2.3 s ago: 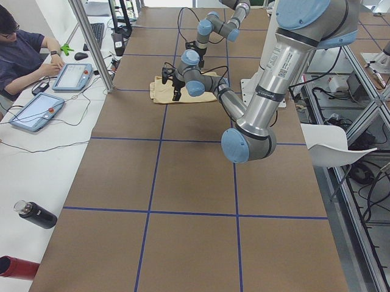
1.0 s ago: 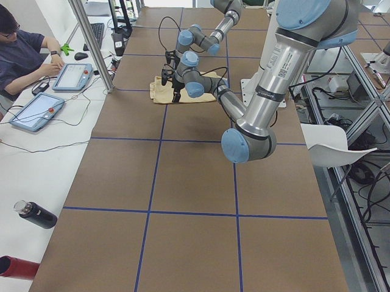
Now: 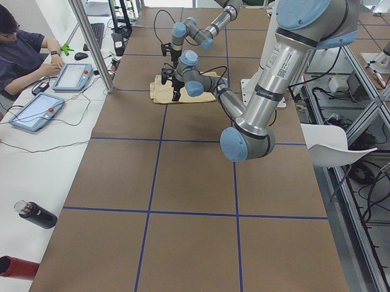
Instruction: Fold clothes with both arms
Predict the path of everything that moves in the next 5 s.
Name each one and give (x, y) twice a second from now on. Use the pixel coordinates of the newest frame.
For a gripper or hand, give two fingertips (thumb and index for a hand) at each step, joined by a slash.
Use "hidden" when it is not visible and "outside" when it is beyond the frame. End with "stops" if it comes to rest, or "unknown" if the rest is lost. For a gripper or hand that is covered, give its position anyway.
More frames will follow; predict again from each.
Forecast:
hand on the left: (57, 66)/(61, 70) (58, 66)/(62, 69) (57, 64)/(61, 67) (56, 63)/(60, 66) (54, 62)/(59, 65) (53, 60)/(58, 62) (52, 58)/(57, 58) (51, 59)/(56, 59) (51, 59)/(56, 60) (52, 60)/(56, 61) (54, 62)/(58, 64)
hand on the right: (56, 64)/(62, 67) (56, 64)/(62, 66) (54, 63)/(60, 65) (52, 62)/(57, 64) (50, 60)/(54, 62) (49, 59)/(51, 61) (47, 58)/(48, 60) (47, 58)/(47, 60) (46, 58)/(47, 60) (47, 58)/(48, 61) (49, 59)/(52, 62)
robot's left gripper: (173, 100)/(173, 87) (174, 98)/(174, 84) (196, 90)/(193, 77) (214, 96)/(209, 83) (220, 100)/(215, 88) (219, 101)/(214, 90) (218, 101)/(214, 91) (217, 100)/(213, 91) (216, 100)/(212, 91) (216, 100)/(213, 92) (214, 96)/(214, 95)
robot's right gripper: (175, 69)/(172, 60) (176, 61)/(173, 54) (185, 54)/(184, 48) (189, 50)/(189, 46) stops

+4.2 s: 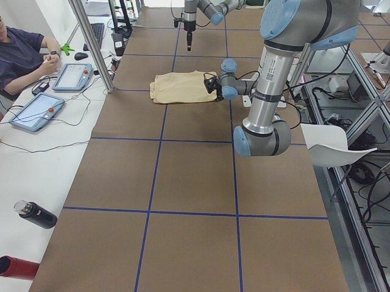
hand on the left: (51, 60)/(55, 60) (53, 61)/(57, 63) (55, 63)/(59, 65) (56, 64)/(60, 67) (55, 63)/(59, 66) (53, 62)/(58, 65) (53, 62)/(57, 65) (53, 63)/(57, 65) (55, 64)/(59, 66) stops
hand on the right: (46, 58)/(47, 60) (48, 59)/(50, 61) (50, 60)/(53, 62) (51, 60)/(55, 63) (51, 60)/(54, 62) (51, 59)/(53, 62) (51, 59)/(53, 62) (51, 59)/(54, 62) (51, 60)/(55, 63) stops
robot's left gripper: (216, 100)/(212, 91) (215, 98)/(213, 94) (213, 94)/(213, 94) (212, 92)/(212, 92) stops
robot's right gripper: (189, 51)/(189, 46) (189, 51)/(189, 46) (189, 50)/(190, 46) (194, 56)/(196, 51) (204, 67)/(208, 61) (213, 75)/(218, 69) (214, 78)/(220, 72) (213, 81)/(219, 74) stops

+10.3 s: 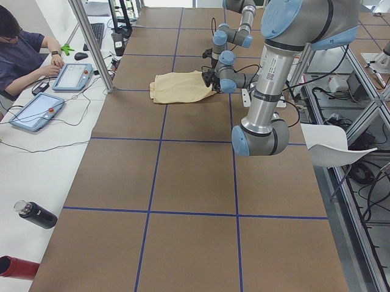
robot's left gripper: (213, 90)/(213, 89) (213, 90)/(213, 90) (213, 90)/(213, 90) (213, 90)/(213, 90) (213, 90)/(213, 90) (213, 90)/(213, 90) (213, 90)/(213, 90) (213, 90)/(213, 90) (213, 88)/(213, 88) (210, 87)/(210, 86) (197, 82)/(196, 82)
robot's right gripper: (211, 81)/(219, 75) (211, 81)/(219, 75) (211, 81)/(219, 76) (212, 81)/(218, 76) (212, 81)/(217, 76) (212, 80)/(217, 77) (212, 80)/(216, 77) (214, 78)/(214, 78) (213, 77)/(213, 76) (210, 74)/(210, 74) (199, 69)/(200, 69)

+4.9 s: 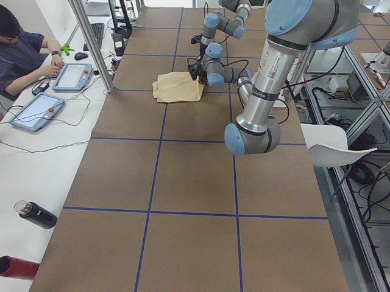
pale yellow shirt: (179, 86) (176, 87) (173, 87) stops
robot's left gripper: (199, 82)/(199, 82) (181, 81)/(181, 81) (172, 84)/(171, 84) (168, 86)/(168, 86) (165, 87)/(165, 87) (160, 92)/(160, 92) (160, 89)/(160, 88) (159, 92)/(156, 85) (158, 98)/(153, 85) (161, 103)/(157, 89) (162, 104)/(158, 90)
robot's right gripper: (201, 70)/(202, 69) (185, 68)/(185, 68) (174, 68)/(174, 68) (168, 72)/(169, 71) (166, 72)/(167, 72) (164, 74)/(164, 74) (162, 75)/(163, 74) (157, 71)/(163, 68) (156, 68)/(165, 64) (172, 79)/(177, 72) (175, 82)/(176, 73)

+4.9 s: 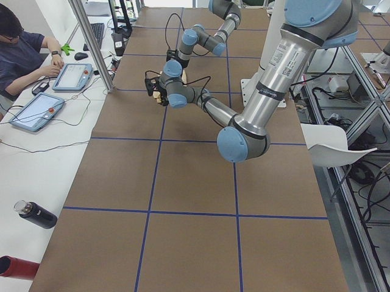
robot's right gripper: (176, 82)/(177, 73) (171, 83)/(171, 73) (166, 82)/(165, 72) (166, 87)/(165, 77) (168, 88)/(167, 79) (167, 85)/(166, 76) (164, 82)/(164, 73) (168, 86)/(167, 77) (163, 86)/(163, 77) (154, 84)/(154, 74) (148, 78)/(149, 68)

